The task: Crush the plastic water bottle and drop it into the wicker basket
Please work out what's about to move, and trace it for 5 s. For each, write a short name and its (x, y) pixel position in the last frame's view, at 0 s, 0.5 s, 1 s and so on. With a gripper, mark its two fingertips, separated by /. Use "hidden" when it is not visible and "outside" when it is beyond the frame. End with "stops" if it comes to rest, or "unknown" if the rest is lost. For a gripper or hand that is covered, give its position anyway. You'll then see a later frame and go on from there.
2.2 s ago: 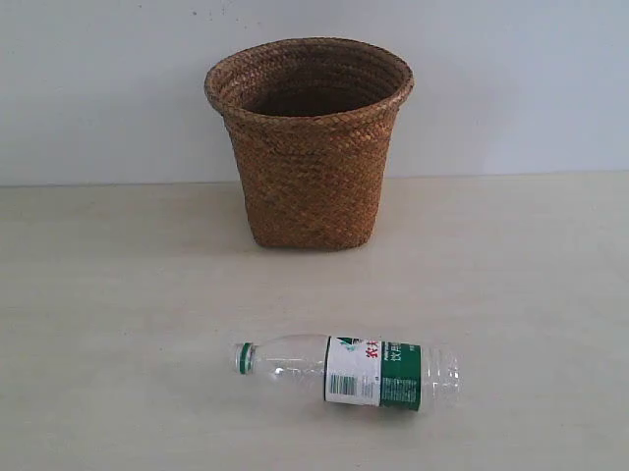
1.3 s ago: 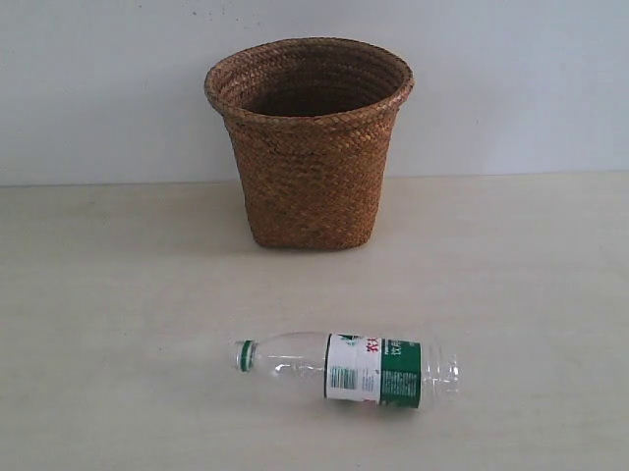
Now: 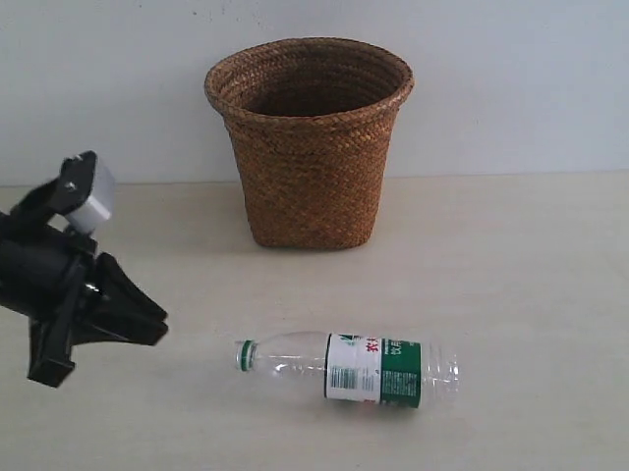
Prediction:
clear plastic water bottle: (350, 368) (350, 368) (350, 370) (349, 366) (349, 361) (333, 363) (327, 355) (325, 348) (324, 343) (324, 342) (318, 349)
robot's left gripper: (155, 321)/(155, 331) (237, 297)/(235, 377) (252, 327)/(241, 405) (266, 333)/(258, 396) (261, 348)/(255, 380) (246, 347)/(238, 379) (238, 343)/(232, 375) (236, 336)/(231, 367) stops
robot's right gripper: outside outside outside outside outside outside outside (563, 161)/(563, 161) (389, 310)/(389, 310) (382, 331)/(382, 331) (375, 346)/(375, 346)

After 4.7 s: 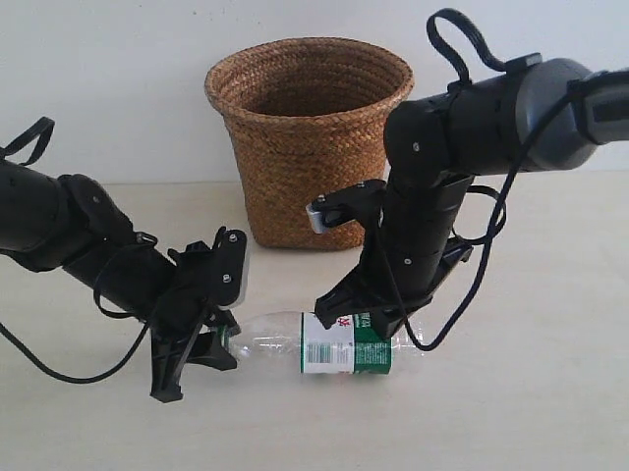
clear plastic water bottle: (323, 341) (314, 353) (312, 351) (319, 350) (309, 363) (316, 354) (323, 342) (324, 320) (314, 262) (309, 227) (298, 47)
robot's left gripper: (235, 334)/(231, 365) (231, 335)/(225, 366) (228, 334)/(222, 365) (234, 335)/(229, 366) (230, 346)/(224, 377) (229, 345)/(224, 376) (231, 341)/(228, 372) (232, 322)/(232, 352) (230, 311)/(233, 340) (191, 190)/(208, 215) (230, 18)/(275, 19)
robot's right gripper: (382, 329)/(382, 329) (358, 378)/(358, 378) (342, 376)/(342, 376) (317, 328)/(317, 328) (306, 371)/(306, 371) (292, 310)/(292, 310) (326, 252)/(326, 252) (475, 201)/(475, 201) outside outside outside

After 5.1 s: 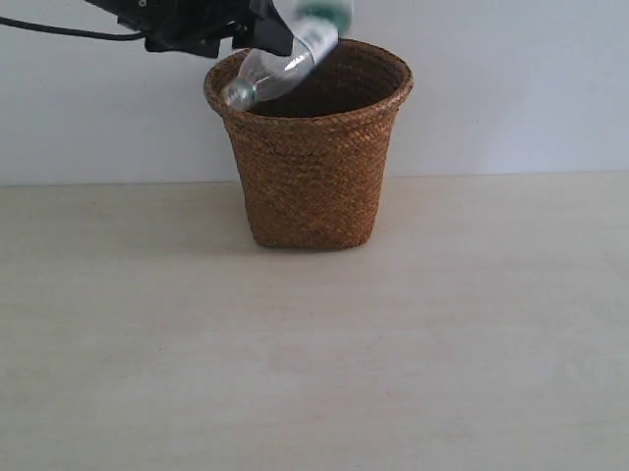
clear plastic water bottle: (298, 47) (319, 162) stops
robot's left gripper: (224, 47)/(293, 44) outside outside outside outside outside outside outside outside outside outside

